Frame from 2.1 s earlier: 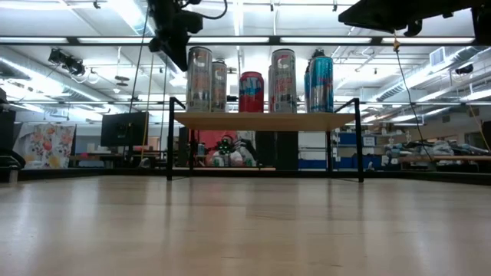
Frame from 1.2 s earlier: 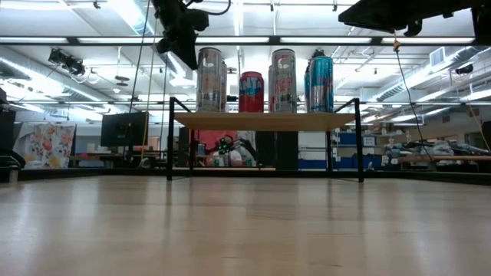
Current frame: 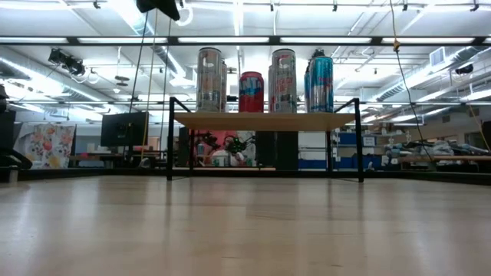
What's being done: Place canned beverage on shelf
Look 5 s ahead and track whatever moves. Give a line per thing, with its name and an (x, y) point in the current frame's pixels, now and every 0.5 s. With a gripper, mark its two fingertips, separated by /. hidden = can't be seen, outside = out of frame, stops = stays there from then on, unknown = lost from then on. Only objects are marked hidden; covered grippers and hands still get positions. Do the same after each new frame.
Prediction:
robot's left gripper: (178, 21)/(178, 21) (178, 14)/(178, 14) (185, 10)/(185, 10) (185, 10)/(185, 10) (185, 10)/(185, 10) outside outside stops

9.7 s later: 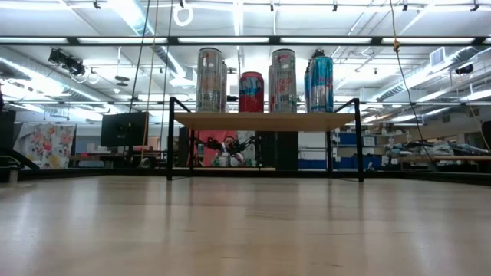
red and blue soda can: hidden hidden hidden hidden hidden hidden hidden hidden (318, 32) (287, 27) (269, 23)
robot's left gripper: outside outside outside outside outside outside outside outside outside outside (187, 2)/outside
robot's right gripper: outside outside outside outside outside outside outside outside/(384, 33) outside/(309, 28) outside/(269, 9) outside/(260, 20)

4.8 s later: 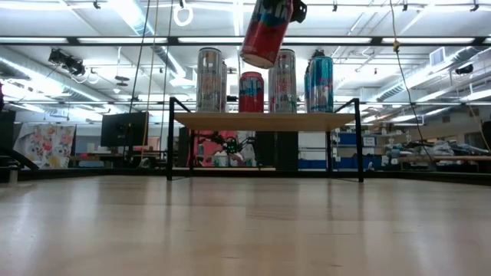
red and blue soda can: (269, 24) (269, 22) (270, 21) (273, 16) (275, 13) (276, 12) (272, 9) (269, 4) (268, 0) (269, 0) (278, 0)
robot's left gripper: outside (195, 15)/(196, 3) (205, 23)/(206, 12) (219, 13)/(219, 3) (219, 19)/(223, 8) (222, 18)/(224, 6) (224, 15)/(222, 0) (240, 6)/outside (249, 7)/outside outside outside
robot's right gripper: outside/(265, 20) (258, 0)/(259, 20) outside/(251, 11) outside/(267, 9) outside/(269, 4) outside/(269, 4) outside/(267, 3) outside outside outside outside

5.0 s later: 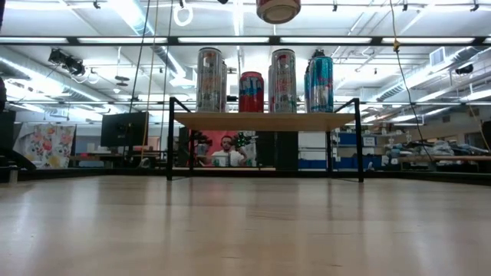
red and blue soda can: (278, 0) (277, 0) (276, 0) (275, 0) (273, 0) (265, 0) (255, 0) (251, 18) (247, 35) (240, 54) (234, 68)
robot's left gripper: outside outside (263, 2)/outside (262, 5)/outside (260, 1)/outside (252, 2)/outside outside outside outside outside outside
robot's right gripper: outside outside outside outside outside outside outside outside (220, 4)/(235, 23) (227, 20)/(242, 37) (213, 38)/(234, 50)

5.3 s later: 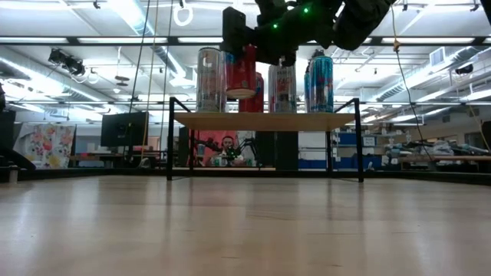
red and blue soda can: (240, 70) (244, 76) (242, 84) (242, 87) (242, 87) (245, 88) (243, 88) (245, 89) stops
robot's right gripper: (221, 43)/(244, 52) (227, 49)/(250, 58) (226, 59)/(247, 66) (226, 68)/(247, 76) (228, 65)/(251, 73) (232, 67)/(255, 76) (225, 65)/(248, 74) (227, 67)/(252, 77) (227, 64)/(255, 72) (233, 66)/(260, 72) (234, 65)/(263, 69)

